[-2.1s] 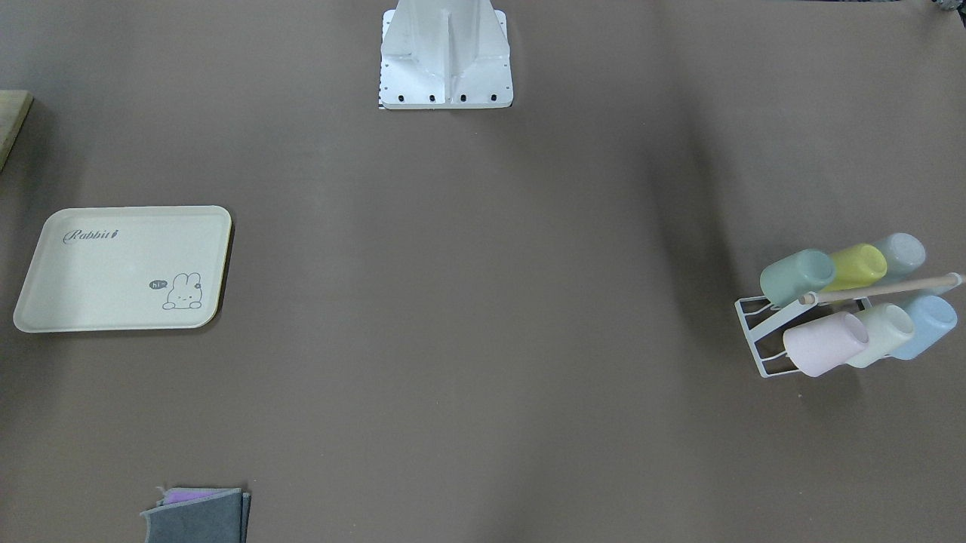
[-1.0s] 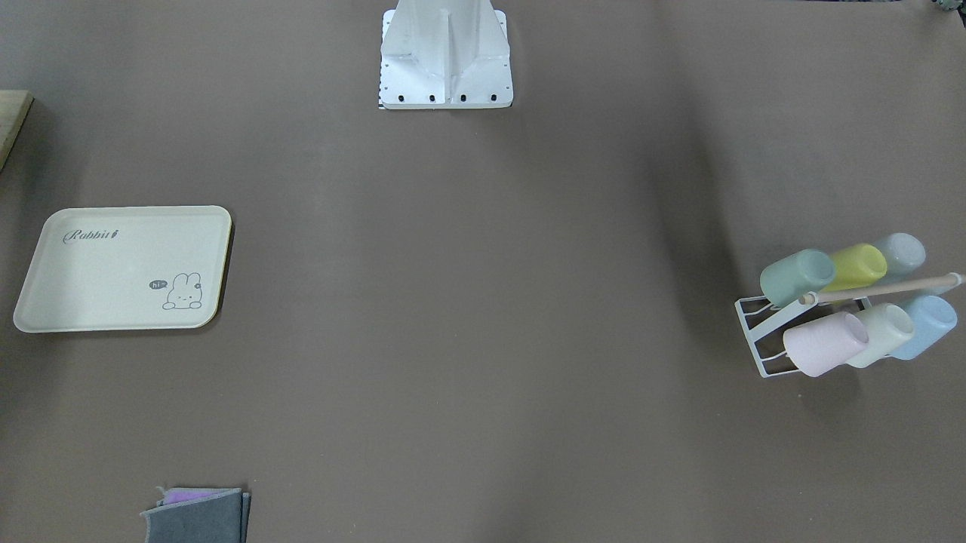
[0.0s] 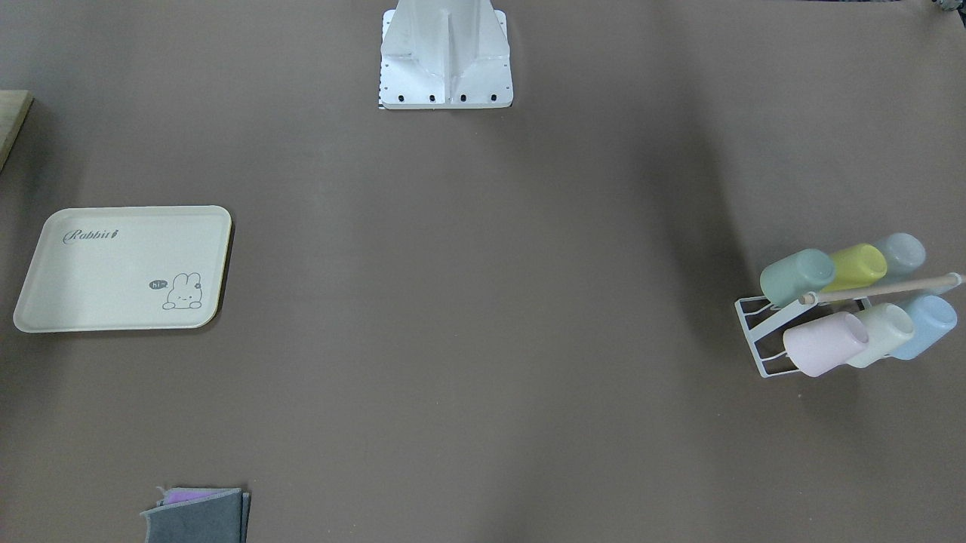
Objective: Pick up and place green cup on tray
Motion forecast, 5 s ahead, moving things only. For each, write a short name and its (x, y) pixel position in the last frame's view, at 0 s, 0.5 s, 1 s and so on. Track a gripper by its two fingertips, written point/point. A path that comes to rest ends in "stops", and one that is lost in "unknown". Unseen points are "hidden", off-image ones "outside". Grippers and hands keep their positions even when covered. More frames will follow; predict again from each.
cream rabbit tray: (125, 268) (125, 268) (125, 268) (125, 268) (125, 268) (125, 268) (125, 268) (125, 268) (126, 268) (138, 264) (150, 260)
robot's left gripper: outside outside outside outside/(914, 173) (936, 180)/(865, 165) (882, 194)/(820, 174) (865, 228)/(817, 201) (851, 249)/(829, 216) (820, 248)/(826, 209) (790, 253)/(814, 213) (768, 268)/(796, 231)
robot's right gripper: outside outside outside outside outside outside (10, 270)/outside (30, 278)/outside (51, 279)/(6, 282) (48, 278)/(29, 280) (46, 278)/(43, 278)

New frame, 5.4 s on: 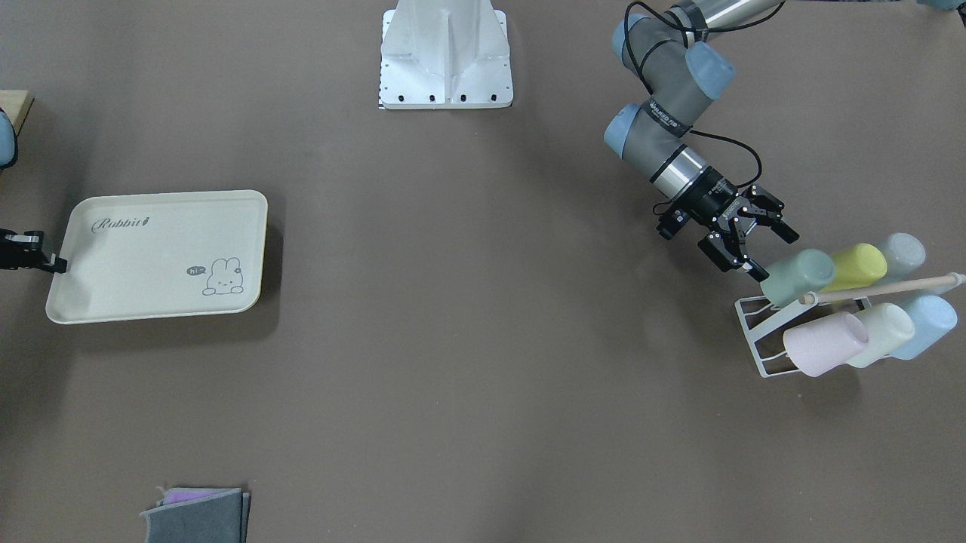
cream rabbit tray: (160, 256) (231, 254) (352, 249) (427, 242) (443, 234) (452, 230) (459, 227) stops
green cup: (797, 276) (797, 276) (797, 276) (797, 276) (797, 276) (800, 276) (804, 276) (810, 266) (817, 252) (824, 238) (805, 233)
robot's left gripper: (765, 276)/(793, 241) (771, 282)/(800, 247) (773, 287)/(801, 252) (772, 291)/(802, 257) (774, 295)/(803, 261) (776, 296)/(803, 266) (782, 294)/(804, 269) (785, 289)/(806, 266) (798, 275)/(820, 252) (805, 253)/(829, 230) (779, 241)/(803, 222)
robot's right gripper: (67, 270)/(65, 271) (138, 273)/(137, 274) (270, 273)/(268, 274) (349, 251)/(346, 252) (361, 242)/(359, 243) (365, 240)/(363, 240) (376, 235)/(374, 235) (375, 237)/(360, 240) (289, 269)/(239, 274) (78, 268)/(21, 275) outside

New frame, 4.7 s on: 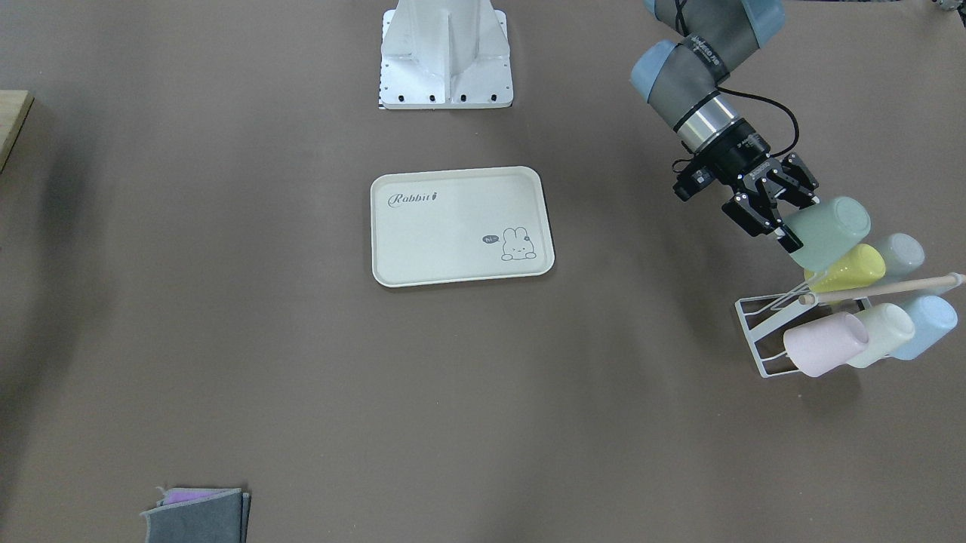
green cup: (827, 232) (792, 233) (757, 235) (711, 244) (641, 246) (552, 214) (488, 192) (479, 195) (470, 197) stops
robot's left gripper: (798, 248)/(823, 226) (758, 238)/(782, 222) (726, 234)/(744, 228) (692, 251)/(704, 250) (628, 251)/(630, 254) (537, 224)/(529, 219) (479, 184)/(465, 165) (471, 195)/(455, 167) (476, 209)/(461, 180) stops
robot's right gripper: (0, 256)/outside outside outside outside stops

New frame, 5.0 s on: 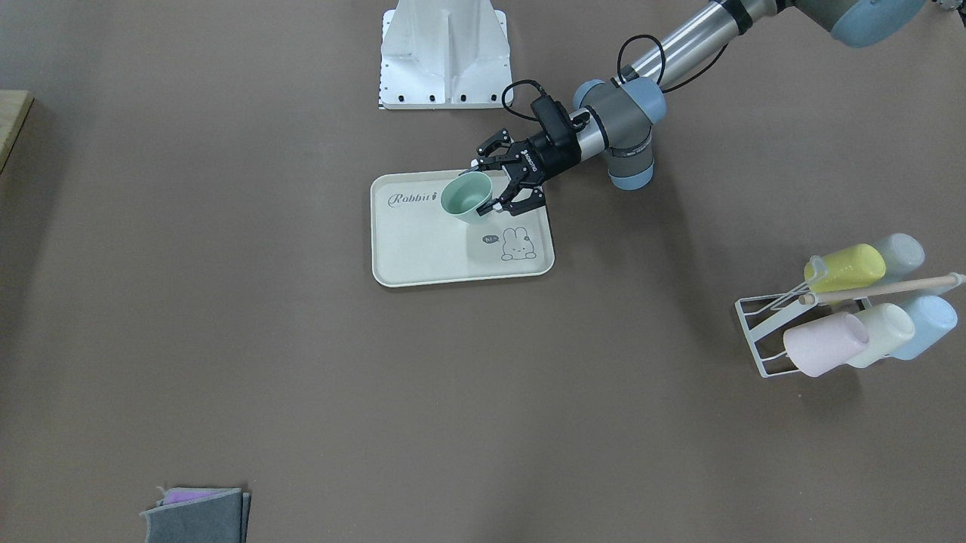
robot's left gripper: (476, 210)/(461, 181) (471, 212)/(456, 183) (468, 217)/(453, 188) (478, 221)/(456, 180) (471, 218)/(449, 177) (466, 240)/(438, 200) (487, 287)/(452, 253) (587, 333)/(539, 308) (686, 329)/(628, 312) (759, 303)/(696, 277) (931, 272)/(851, 249)

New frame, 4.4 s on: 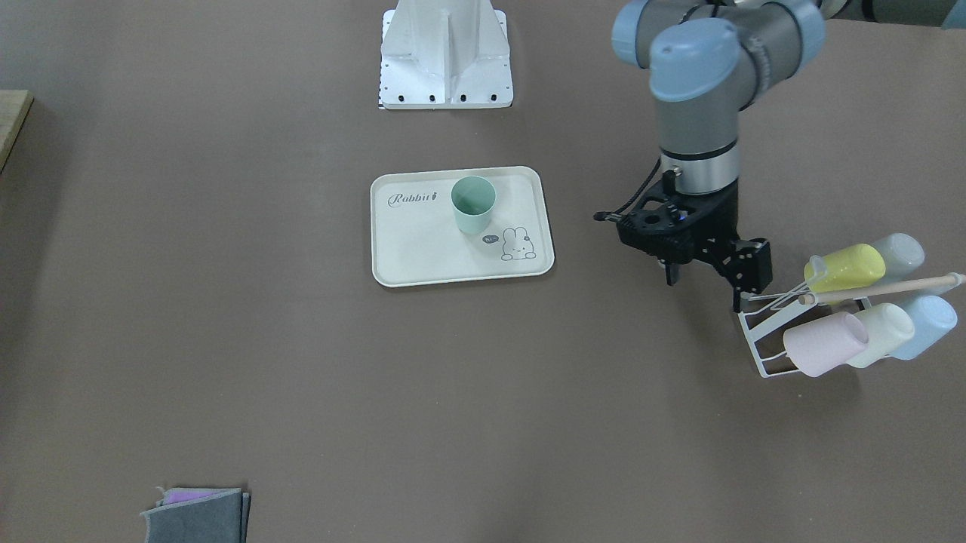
robot's left gripper: (737, 307)/(677, 282) (895, 283)/(816, 258) outside/(945, 211) outside outside stops

